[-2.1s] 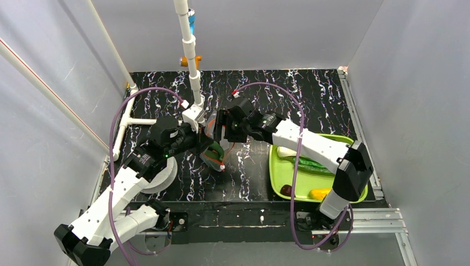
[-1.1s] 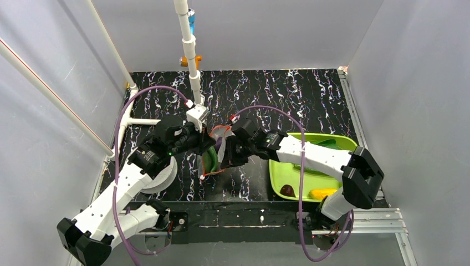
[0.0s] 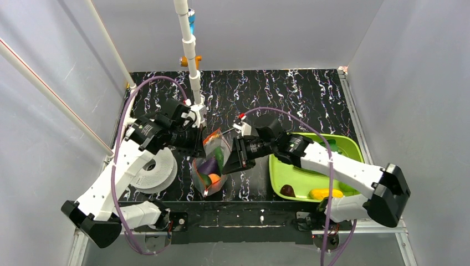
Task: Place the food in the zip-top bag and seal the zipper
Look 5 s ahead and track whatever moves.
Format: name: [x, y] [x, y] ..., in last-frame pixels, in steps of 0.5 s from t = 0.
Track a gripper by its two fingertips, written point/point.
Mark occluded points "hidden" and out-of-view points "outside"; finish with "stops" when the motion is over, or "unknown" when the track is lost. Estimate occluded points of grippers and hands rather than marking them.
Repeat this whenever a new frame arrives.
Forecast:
green lime: [347, 184] [347, 184] [347, 184] [347, 184] [347, 184] [347, 182] [343, 177] [313, 158] [261, 146] [222, 164] [223, 161]
dark green cucumber: hidden [317, 170] [317, 170] [317, 170] [318, 170] [319, 170] [317, 171] [307, 169] stops
robot's left gripper: [205, 156]/[206, 156] [206, 148]/[207, 148] [206, 144]/[207, 145] [206, 148]/[207, 148] [210, 148]/[211, 148] [211, 148]/[212, 148] [211, 149]/[212, 150] [210, 152]/[211, 152] [210, 153]/[211, 153] [211, 153]/[212, 153] [215, 151]/[216, 151]
robot's right gripper: [222, 171]/[223, 172] [246, 162]/[260, 159] [298, 147]/[314, 155] [334, 158]/[347, 177] [341, 169]/[350, 188] [346, 171]/[355, 191] [346, 171]/[351, 182] [319, 152]/[326, 162] [251, 149]/[259, 148] [218, 167]/[224, 161] [216, 158]/[230, 150]

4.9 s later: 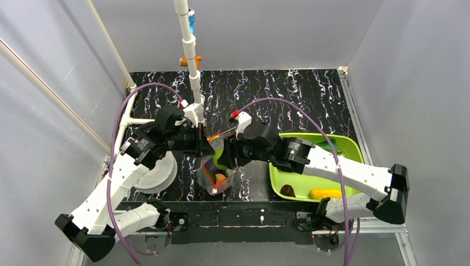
robot's right gripper: [219, 160]/[229, 154] [215, 157]/[233, 147] [244, 145]/[264, 137] [293, 143]/[311, 152] [293, 165]/[305, 179] [297, 171]/[312, 188] [289, 185]/[303, 201] [283, 158]/[297, 174] [282, 162]/[297, 177] [276, 178]/[290, 192] [275, 184]/[283, 192]

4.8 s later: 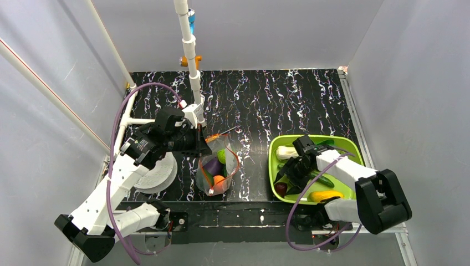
clear zip-top bag with orange zipper: [217, 166] [217, 166] [217, 167] [217, 168] [216, 169] [216, 169] [217, 170] [217, 170] [216, 169] [213, 165] [210, 161]
green lime: [224, 157] [224, 157] [224, 158] [225, 159] hidden hidden hidden hidden [224, 160] [219, 154] [213, 148]
dark red plum: [281, 189] [283, 184] [268, 173] [253, 162] [215, 173] [217, 175] [218, 177] [219, 178] [218, 178] [214, 177] [211, 175]
purple eggplant: [213, 167] [213, 167] [213, 167] [213, 167] [212, 167] [213, 167] [213, 167] [213, 168] [213, 167] [209, 163] [205, 159]
orange peach: [218, 182] [218, 182] [218, 183] [219, 184] [219, 184] [219, 184] [219, 183] [219, 183] [219, 182] [216, 177] [213, 172]
robot's right gripper: [274, 183]/[285, 193] [279, 179]/[288, 187] [283, 161]/[293, 167] [256, 159]/[264, 159] [212, 171]/[218, 165] [209, 169]/[224, 159] [214, 165]/[232, 155] [252, 154]/[273, 148] [286, 153]/[306, 160] [288, 161]/[307, 173] [275, 151]/[295, 157]

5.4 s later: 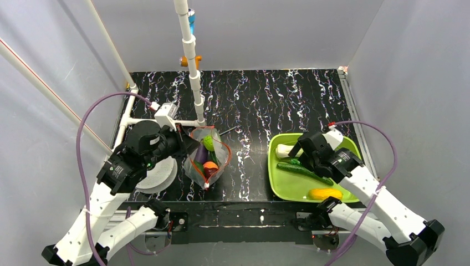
yellow squash: [325, 194] [328, 194] [344, 191] [344, 189] [343, 188] [343, 187] [341, 187] [339, 185] [339, 184] [339, 184] [336, 175]
dark green cucumber: [305, 170] [305, 170] [309, 172] [317, 175] [318, 181] [318, 181] [311, 175] [306, 172] stops
robot's right gripper: [293, 153]/[311, 166] [297, 180]/[310, 197] [318, 180]/[324, 199] [333, 163]/[341, 183] [339, 159]/[350, 179] [343, 174]/[353, 192] [340, 178]/[346, 189] [340, 180]/[341, 181] [341, 171]/[349, 190] [341, 180]/[350, 195] [344, 179]/[348, 189]

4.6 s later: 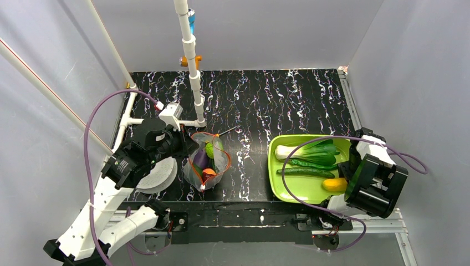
clear zip-top bag with orange zipper: [206, 161] [207, 163] [207, 165] [207, 167] [206, 168] [208, 170] [208, 171] [209, 170] [211, 167] [225, 158] [239, 150]
green lime: [211, 150] [212, 152] [213, 154] [214, 157] [215, 159] hidden hidden hidden [219, 156] [237, 157] [257, 156]
dark red plum: [206, 177] [206, 179] [206, 181] [206, 183] [206, 184] [208, 184] [207, 184] [207, 182] [208, 180] [215, 171] [223, 162]
yellow squash: [339, 184] [335, 173] [319, 162] [256, 156] [222, 158] [217, 163] [214, 172] [212, 173] [213, 169] [227, 164] [243, 158]
purple eggplant: [201, 159] [202, 161] [202, 163] [203, 165] [203, 167] [206, 169] [205, 168] hidden hidden hidden hidden
orange peach: [208, 174] [208, 176] [208, 178] [208, 180] [208, 181] [209, 181] [209, 182] [210, 182] [210, 183] [219, 177] [229, 171]
robot's left gripper: [198, 144]/[199, 144] [198, 146]/[199, 146] [198, 149]/[199, 149] [202, 151]/[203, 151] [203, 153]/[204, 153] [207, 153]/[208, 153] [205, 155]/[206, 155] [205, 155]/[206, 155] [207, 155]/[210, 155] [205, 137]/[221, 149] [215, 139]/[227, 153]
robot's right gripper: [342, 180]/[349, 193] [342, 179]/[347, 188] [330, 151]/[333, 162] [256, 142]/[264, 145] [215, 151]/[224, 148] [210, 154]/[221, 150] [205, 156]/[223, 149] [218, 157]/[235, 150] [222, 162]/[222, 162] [240, 142]/[240, 142] [248, 136]/[248, 136]

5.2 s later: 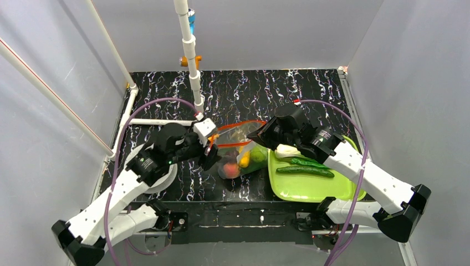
clear zip-top bag with orange zipper: [240, 151] [241, 151] [241, 151] [230, 157] [224, 162] [223, 167] [224, 165] [224, 165] [224, 166] [229, 161] [230, 160]
green lime: [258, 154] [259, 154] [259, 155] [244, 158] [236, 162] [237, 167] [238, 166] [239, 167] [239, 168] [239, 163] [241, 162]
dark red plum: [225, 162] [228, 162] [228, 163] [223, 167] [223, 170] [224, 173] [225, 174] [226, 174] [226, 174] [229, 166] [230, 165]
yellow squash: [244, 157] [247, 158] [248, 159] [234, 165] [229, 169] [231, 172] [231, 173] [231, 173] [232, 174] [233, 168] [235, 167]
orange peach: [231, 170] [233, 171] [234, 171] [222, 177] [219, 183] [220, 185] [220, 186] [220, 186] [222, 187] [223, 179] [223, 178]
robot's left gripper: [210, 142]/[221, 156] [196, 139]/[214, 155] [217, 156]/[219, 158] [211, 155]/[213, 157] [216, 163]/[217, 165] [212, 162]/[213, 165] [213, 163]/[215, 165] [213, 164]/[214, 166] [210, 159]/[217, 171] [200, 152]/[211, 164] [213, 145]/[218, 151]
robot's right gripper: [249, 136]/[249, 136] [256, 138]/[256, 138] [255, 140]/[255, 140] [258, 141]/[274, 140] [232, 169]/[238, 144] [218, 160]/[221, 134] [215, 170]/[214, 153] [213, 165]/[213, 163] [214, 163]/[214, 163] [222, 150]/[222, 150] [220, 151]/[220, 151]

